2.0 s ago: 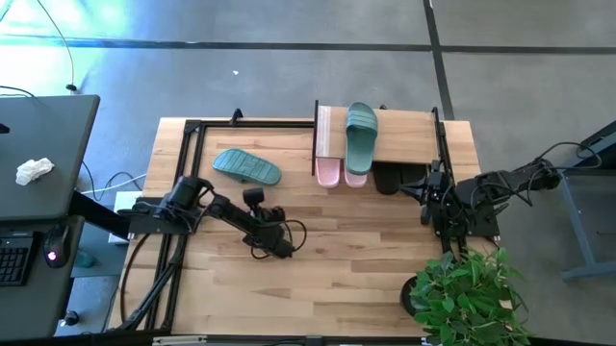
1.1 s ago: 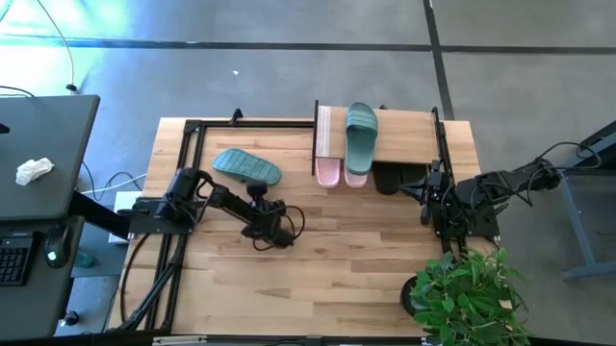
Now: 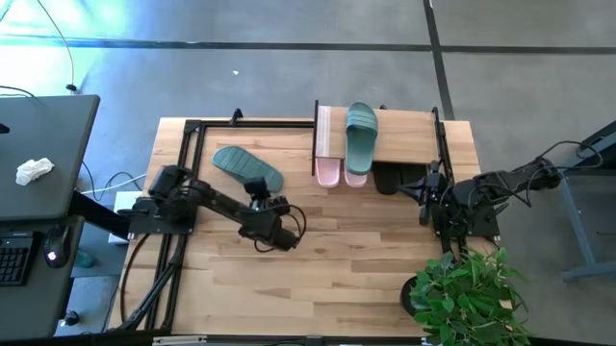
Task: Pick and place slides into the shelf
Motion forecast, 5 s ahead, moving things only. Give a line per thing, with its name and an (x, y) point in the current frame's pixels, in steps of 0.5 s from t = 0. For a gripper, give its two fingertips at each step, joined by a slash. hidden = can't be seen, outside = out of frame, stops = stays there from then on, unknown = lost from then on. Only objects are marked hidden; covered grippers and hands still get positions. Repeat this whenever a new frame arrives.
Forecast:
teal slide sandal: (247, 169) (247, 169) (247, 169) (247, 169) (247, 169) (247, 169) (247, 169) (247, 169) (247, 169) (253, 175) (271, 190)
robot's left gripper: (265, 186)/(265, 186) (270, 204)/(270, 204) (262, 219)/(262, 219) (272, 204)/(267, 216) (265, 196)/(260, 209) (264, 188)/(259, 200) (267, 180)/(262, 193) (267, 175)/(262, 187) (268, 174)/(264, 183) (266, 176)/(266, 178) (278, 190)/(278, 192)

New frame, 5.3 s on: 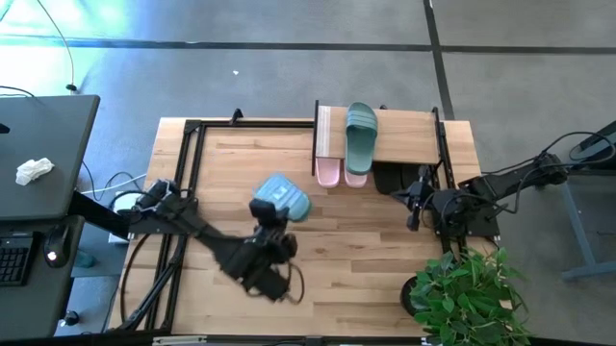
teal slide sandal: (281, 199) (293, 231) (308, 248) (319, 254) (321, 256) (321, 257) (321, 257) (316, 253) (302, 238) (306, 231) (317, 230)
robot's left gripper: (288, 209)/(288, 211) (290, 240)/(290, 242) (289, 269)/(289, 271) (309, 267)/(310, 269) (309, 268)/(309, 271) (309, 268)/(309, 271) (310, 269)/(310, 271) (310, 271)/(309, 278) (293, 269)/(285, 283) (277, 271)/(261, 277) (274, 257)/(258, 255)
robot's right gripper: (390, 194)/(390, 194) (386, 217)/(386, 217) (378, 210)/(378, 210) (345, 219)/(345, 219) (336, 223)/(330, 214) (333, 235)/(323, 219) (326, 238)/(320, 228) (319, 227)/(319, 227) (318, 218)/(318, 217) (332, 219)/(332, 219) (350, 220)/(350, 219)

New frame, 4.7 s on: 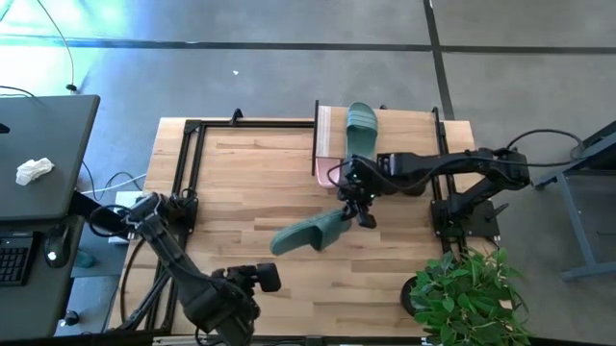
teal slide sandal: (311, 233) (321, 228) (322, 239) (325, 242) (328, 245) (332, 247) (332, 244) (330, 242) (327, 229) (325, 184) (324, 149)
robot's left gripper: (274, 266)/(258, 268) (277, 255)/(262, 252) (289, 258)/(274, 253) (294, 253)/(278, 249) (303, 258)/(288, 254) (302, 261)/(298, 260) (307, 263)/(304, 262) (307, 265)/(305, 264) (308, 255)/(306, 255) (311, 223)/(309, 223) (323, 180)/(322, 181)
robot's right gripper: (340, 219)/(340, 219) (354, 219)/(354, 219) (353, 228)/(353, 228) (358, 232)/(358, 232) (358, 232)/(358, 232) (359, 233)/(359, 232) (357, 227)/(356, 222) (358, 228)/(357, 216) (362, 206)/(361, 194) (383, 174)/(385, 166) (379, 193)/(379, 192)

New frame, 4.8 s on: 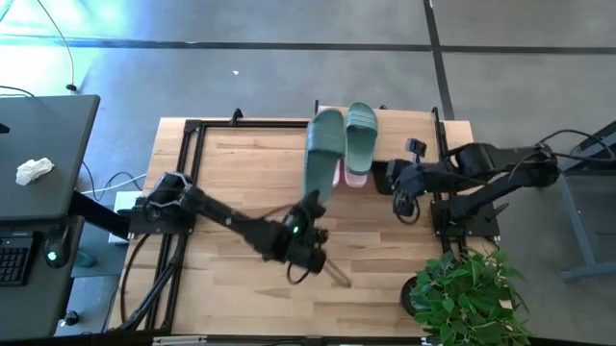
teal slide sandal: (324, 156) (324, 141) (328, 132) (336, 133) (341, 137) stops
teal slide sandal: (361, 137) (361, 137) (361, 137) (367, 138) (372, 139) stops
robot's left gripper: (317, 193)/(316, 194) (321, 169)/(320, 171) (329, 157)/(328, 159) (334, 164)/(333, 166) (343, 164)/(342, 166) (343, 168)/(342, 171) (347, 172)/(344, 182) (349, 168)/(345, 181) (341, 181)/(337, 194) (341, 185)/(341, 186) (341, 179)/(341, 180)
robot's right gripper: (385, 177)/(386, 175) (382, 201)/(382, 201) (385, 206)/(385, 206) (384, 206)/(384, 206) (384, 206)/(384, 206) (384, 205)/(384, 205) (384, 202)/(384, 202) (384, 202)/(384, 200) (385, 198)/(387, 191) stops

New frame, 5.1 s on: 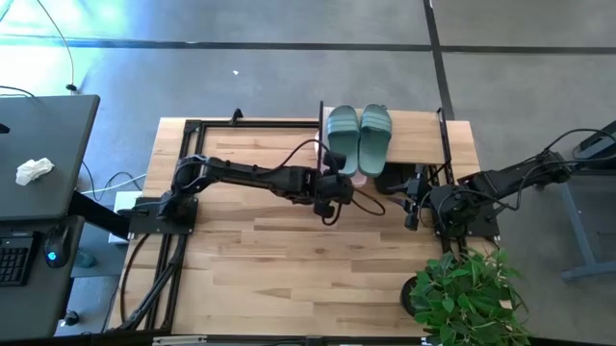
robot's left gripper: (342, 178)/(342, 178) (342, 177)/(342, 177) (337, 211)/(337, 211) (314, 220)/(314, 220) (312, 220)/(312, 220) (314, 217)/(314, 217) (318, 217)/(318, 217) (326, 214)/(326, 214) (329, 184)/(329, 184) (314, 192)/(314, 192) (267, 169)/(267, 169)
robot's right gripper: (386, 196)/(388, 189) (386, 197)/(387, 191) (383, 189)/(383, 187) (381, 176)/(381, 176) (370, 181)/(370, 181) (371, 178)/(371, 178) (372, 179)/(372, 179) (374, 182)/(374, 182) (404, 181)/(404, 181) (398, 201)/(398, 201) (404, 189)/(404, 189)

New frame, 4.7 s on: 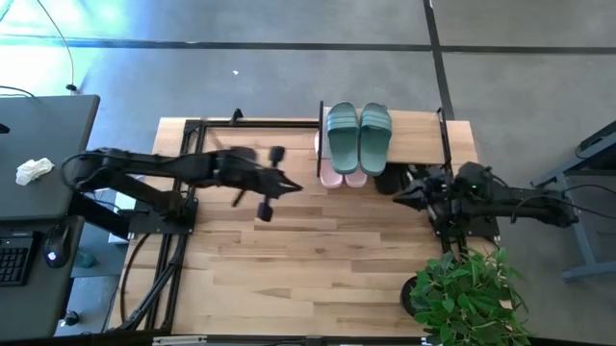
robot's left gripper: (305, 188)/(305, 188) (240, 163)/(240, 163) (210, 160)/(210, 160) (215, 165)/(215, 165) (236, 178)/(236, 178) (243, 186)/(243, 186) stops
robot's right gripper: (390, 200)/(390, 200) (415, 183)/(415, 183) (433, 176)/(433, 176) (418, 178)/(418, 178) (403, 182)/(403, 182) (388, 193)/(388, 193) stops

